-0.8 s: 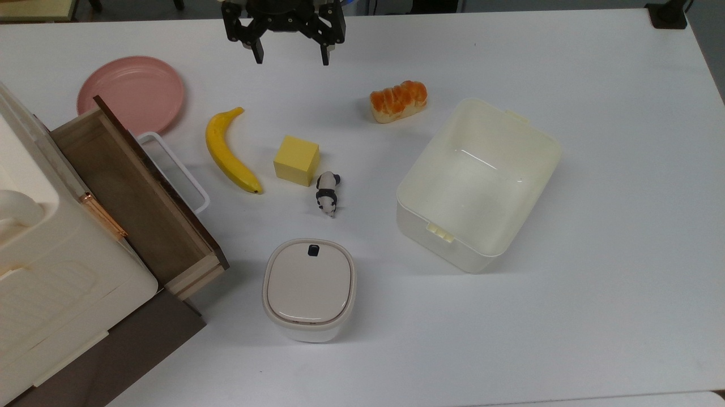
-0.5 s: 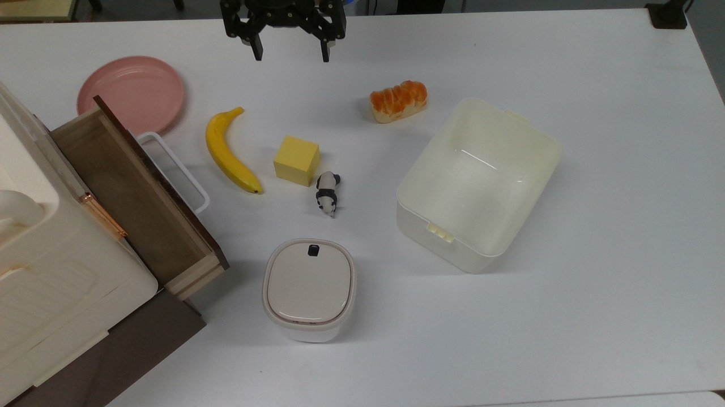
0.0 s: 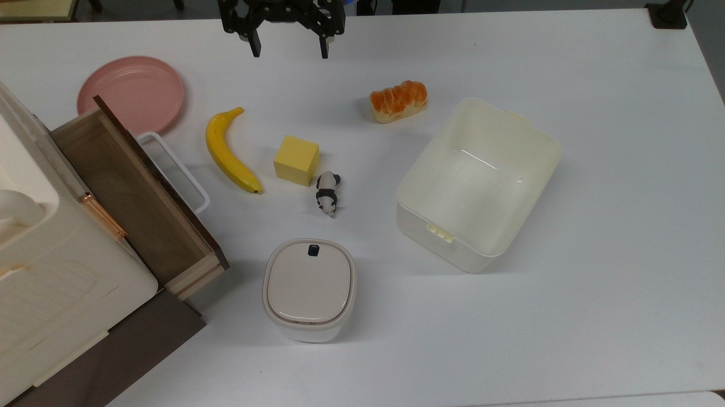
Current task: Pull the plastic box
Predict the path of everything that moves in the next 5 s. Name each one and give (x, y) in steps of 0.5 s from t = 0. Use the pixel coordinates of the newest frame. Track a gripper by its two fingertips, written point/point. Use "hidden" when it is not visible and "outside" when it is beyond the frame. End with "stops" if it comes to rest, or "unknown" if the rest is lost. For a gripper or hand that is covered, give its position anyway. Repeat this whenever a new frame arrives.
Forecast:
translucent white plastic box: (478, 184) (478, 184) (478, 184) (478, 184) (478, 184) (478, 184) (478, 184) (478, 184) (478, 184) (475, 182) (458, 173)
gripper: (260, 53)/(321, 54) (249, 45)/(312, 47) (256, 51)/(320, 52) (265, 58)/(327, 58) (333, 75)/(394, 61) (391, 141)/(432, 109) (435, 161)/(465, 126) (440, 172)/(467, 136) (435, 174)/(461, 139) (423, 175)/(448, 140) (404, 156)/(430, 122)

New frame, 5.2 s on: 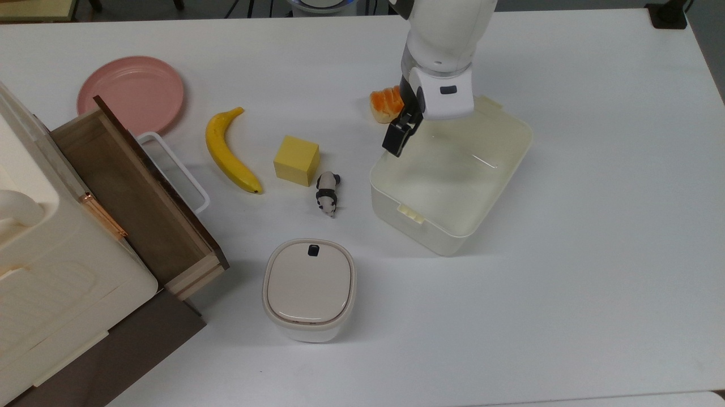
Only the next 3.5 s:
translucent white plastic box: (450, 168) (436, 161) (431, 157) stops
gripper: (397, 152)/(425, 118) (380, 139)/(406, 104) (362, 119)/(392, 86) (315, 48)/(372, 40) (266, 12)/(327, 16) (270, 20)/(330, 24) (286, 43)/(345, 47) (290, 47)/(349, 50)

